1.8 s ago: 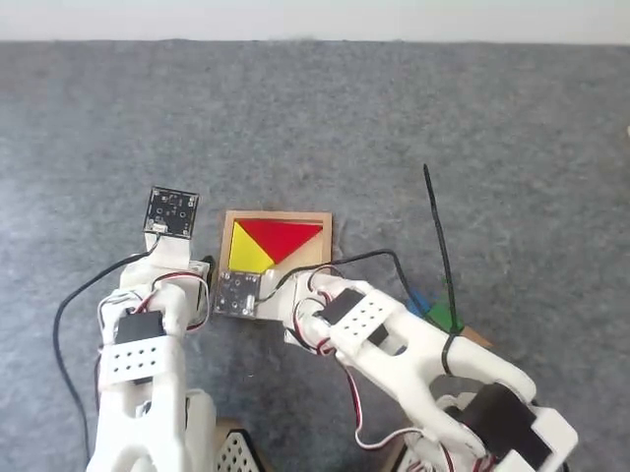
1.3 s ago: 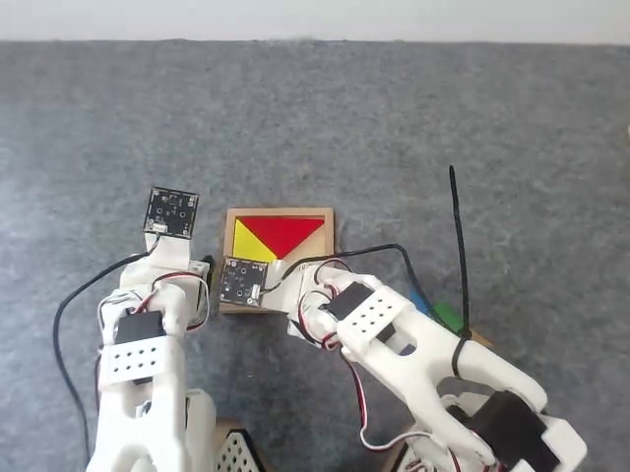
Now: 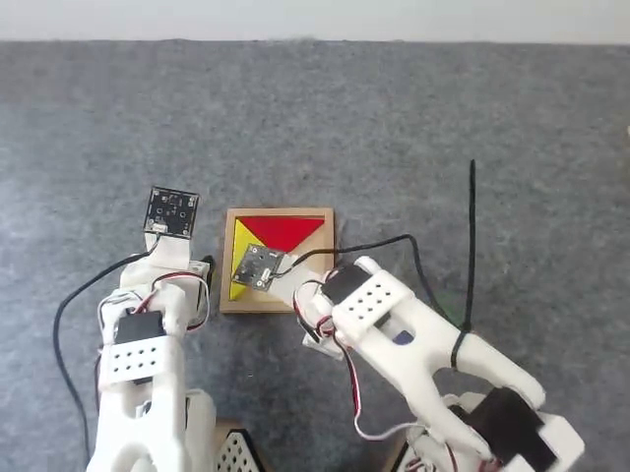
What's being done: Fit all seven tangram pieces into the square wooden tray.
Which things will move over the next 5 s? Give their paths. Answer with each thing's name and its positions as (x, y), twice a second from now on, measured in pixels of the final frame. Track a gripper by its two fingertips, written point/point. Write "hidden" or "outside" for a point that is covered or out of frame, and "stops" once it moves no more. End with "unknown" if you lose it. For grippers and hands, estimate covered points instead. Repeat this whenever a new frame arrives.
orange parallelogram piece: hidden hidden hidden (307, 243) (327, 260) hidden hidden hidden hidden (306, 275) hidden
right gripper: (322, 333)/(336, 314) (322, 326)/(331, 315) (323, 312)/(331, 301) (306, 259)/(316, 250) (308, 255)/(318, 246) (297, 255)/(307, 246) (291, 259)/(303, 248) (277, 272)/(289, 261) (279, 272)/(291, 261) (281, 271)/(293, 261) (288, 276)/(301, 265)

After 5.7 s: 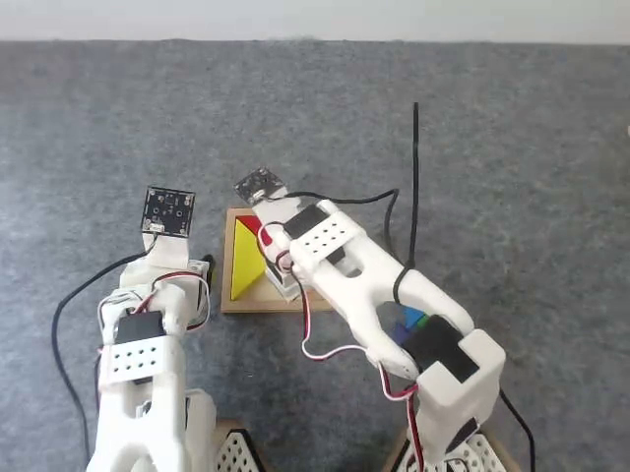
small brown triangle piece: hidden hidden (470, 341) (470, 341) (470, 341) (470, 341) (470, 341) (470, 341) (470, 341) hidden (465, 353)
left gripper: (188, 257)/(209, 256) (188, 257)/(209, 256) (188, 257)/(209, 256) (249, 254)/(267, 258) (309, 252)/(326, 261) (315, 269)/(341, 283) (280, 260)/(299, 266) (215, 236)/(248, 236) (194, 240)/(230, 239) stops
right gripper: (297, 282)/(311, 271) (312, 250)/(325, 240) (330, 218)/(344, 209) (406, 247)/(421, 243) (482, 275)/(498, 276) (475, 281)/(493, 281) (463, 284)/(482, 282) (459, 302)/(487, 295) (459, 314)/(489, 311) (460, 317)/(491, 319) (463, 313)/(493, 317)

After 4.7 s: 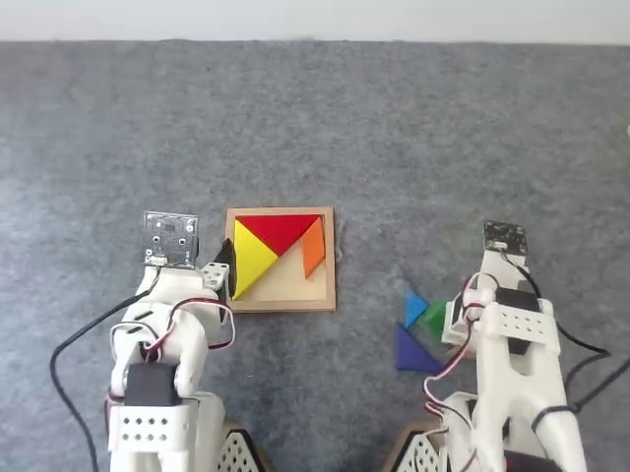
small brown triangle piece: hidden (465, 353) (463, 352) (453, 334) (444, 315) (438, 303) (438, 296) (438, 292) (441, 291) stops
green square piece: (440, 320) (436, 321) (434, 321) (426, 306) (418, 292) (413, 282) stops
small light blue triangle piece: (414, 308) (414, 308) (413, 308) (405, 296) (396, 285) (391, 278) stops
right gripper: (461, 317)/(491, 322) (465, 311)/(494, 314) (456, 310)/(485, 313) (447, 300)/(477, 303) (439, 290)/(468, 294) (439, 280)/(467, 289) (434, 275)/(459, 293) (435, 273)/(458, 290) (438, 275)/(456, 289) (441, 278)/(454, 289) (441, 276)/(450, 285)

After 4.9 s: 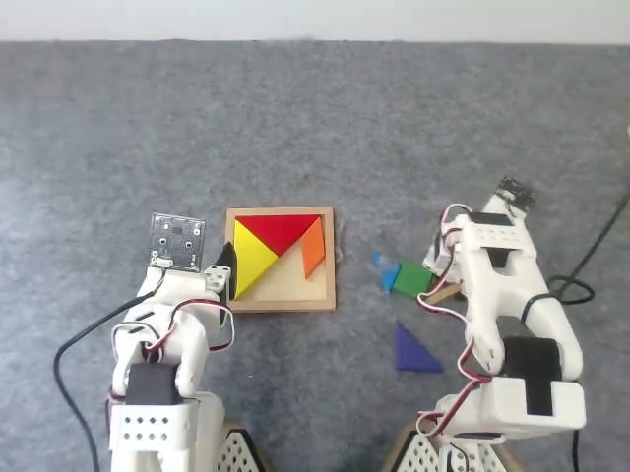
small brown triangle piece: (445, 290) (436, 277) (422, 264) hidden hidden hidden hidden hidden hidden (313, 278) (313, 278)
left gripper: (194, 243)/(229, 243) (191, 243)/(226, 242) (187, 244)/(220, 243) (174, 250)/(204, 249) (166, 255)/(192, 254) (162, 258)/(187, 256) (162, 258)/(187, 256) (162, 258)/(187, 256) (180, 257)/(205, 257) (260, 253)/(284, 260) (302, 243)/(324, 250)
right gripper: (443, 279)/(452, 288) (433, 264)/(444, 270) (419, 248)/(430, 252) (370, 243)/(381, 243) (330, 245)/(341, 242) (307, 249)/(318, 244) (296, 255)/(307, 249) (284, 262)/(297, 255) (297, 264)/(315, 258) (384, 241)/(402, 241) (395, 242)/(413, 243)

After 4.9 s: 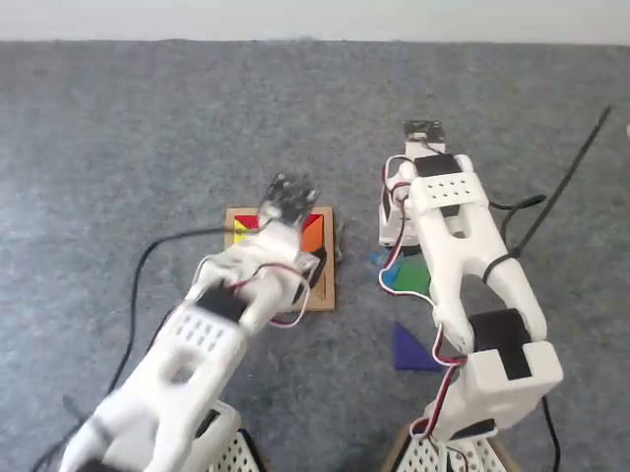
small brown triangle piece: (313, 278) hidden hidden hidden (298, 291) hidden hidden hidden (255, 291) stops
left gripper: (300, 241)/(323, 248) (308, 250)/(327, 257) (316, 259)/(332, 266) (310, 263)/(325, 269) (280, 266)/(296, 271) (295, 277)/(310, 284) (309, 280)/(324, 288) (283, 273)/(298, 279) (250, 265)/(265, 270) (205, 260)/(220, 262) (187, 258)/(203, 258)
right gripper: (395, 242)/(413, 243) (395, 241)/(414, 242) (396, 241)/(414, 242) (396, 241)/(414, 242) (396, 241)/(414, 242) (397, 241)/(416, 242) (398, 241)/(416, 242) (402, 240)/(421, 242) (406, 231)/(423, 232) (343, 246)/(357, 243) (313, 249)/(325, 244)

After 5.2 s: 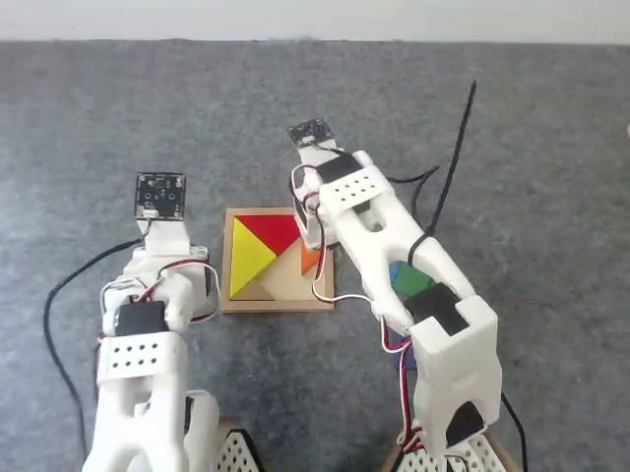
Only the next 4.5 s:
dark blue triangle piece: (412, 352) (412, 352) (412, 352) (412, 352) (412, 352) (409, 350) (401, 346) (392, 342) hidden hidden
left gripper: (191, 258)/(207, 258) (197, 262)/(213, 263) (206, 262)/(222, 264) (215, 262)/(231, 265) stops
right gripper: (321, 242)/(333, 237) (367, 206)/(380, 202) (385, 236)/(400, 232) (404, 267)/(419, 262) (407, 305)/(425, 296) (393, 335)/(413, 321) (387, 337)/(405, 323) (381, 340)/(397, 325) (374, 337)/(387, 328) (367, 334)/(379, 330)

